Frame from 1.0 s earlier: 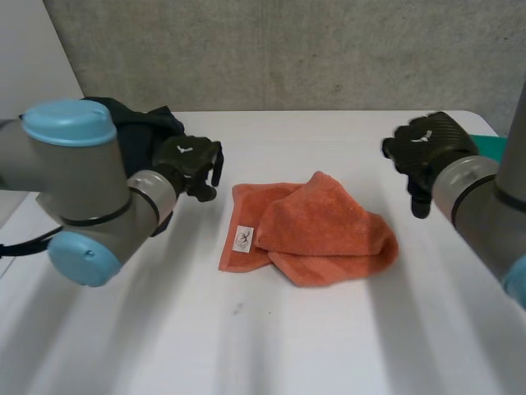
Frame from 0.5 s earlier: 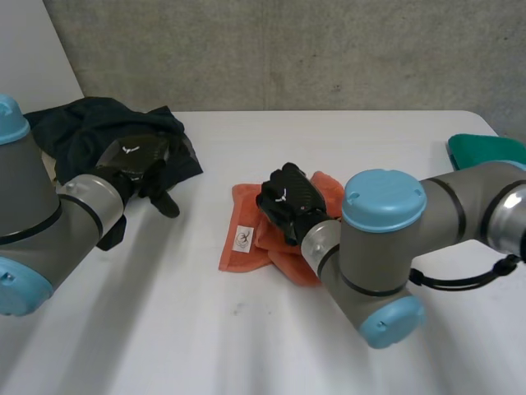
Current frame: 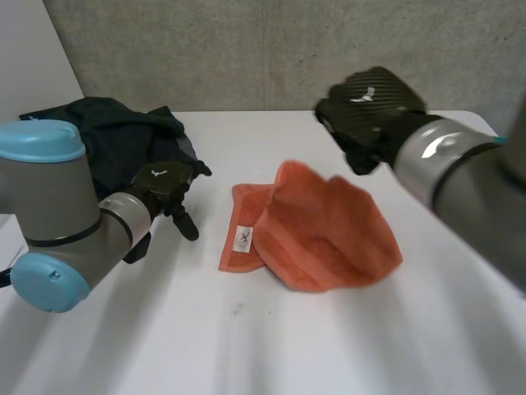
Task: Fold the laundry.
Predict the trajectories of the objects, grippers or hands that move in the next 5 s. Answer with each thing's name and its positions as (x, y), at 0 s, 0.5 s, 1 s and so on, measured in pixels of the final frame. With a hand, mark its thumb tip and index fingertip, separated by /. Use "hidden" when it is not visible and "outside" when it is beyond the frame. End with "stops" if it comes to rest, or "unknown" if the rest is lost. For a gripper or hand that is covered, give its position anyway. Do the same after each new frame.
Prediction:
orange towel: (312, 230) (308, 234) (297, 220) (291, 218) (289, 231) (287, 244) (280, 247) (273, 224) (270, 197) (280, 217) (284, 225)
left robot hand: (192, 235)/(208, 173) (187, 239)/(199, 175) (200, 232)/(207, 171) (210, 235)/(217, 178) (209, 251)/(221, 194) (208, 267)/(224, 210) (174, 257)/(198, 197) (170, 206)/(188, 177) (163, 161)/(170, 139) (161, 233)/(171, 203) (157, 267)/(171, 235)
right robot hand: (362, 169)/(329, 132) (323, 242)/(286, 196) (300, 207)/(268, 166) (316, 182)/(289, 143) (353, 210)/(326, 165) (390, 238)/(363, 187) (393, 270)/(396, 204) (375, 244)/(391, 205) (394, 180)/(394, 154) (397, 241)/(380, 210) (400, 265)/(378, 232)

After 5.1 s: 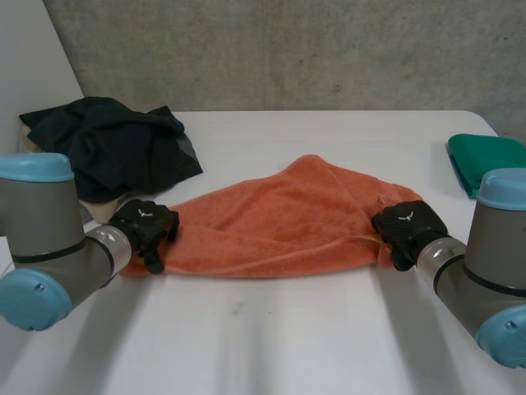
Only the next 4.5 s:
orange towel: (284, 225) (277, 195) (287, 206) (301, 226) (310, 236) (298, 204) (299, 150) (311, 137) (311, 204) (307, 219)
left robot hand: (156, 268)/(171, 238) (108, 171)/(115, 152) (113, 157)/(118, 141) (130, 163)/(137, 149) (143, 164)/(150, 150) (139, 140)/(145, 125) (131, 115)/(137, 99) (129, 145)/(134, 130) (132, 234)/(137, 218) (114, 280)/(123, 263)
right robot hand: (400, 264)/(379, 232) (491, 156)/(469, 133) (475, 201)/(452, 169) (431, 284)/(409, 238) (402, 329)/(381, 275) (432, 218)/(415, 182) (462, 134)/(450, 111) (466, 167)/(460, 146) (462, 261)/(455, 239) (500, 271)/(490, 253)

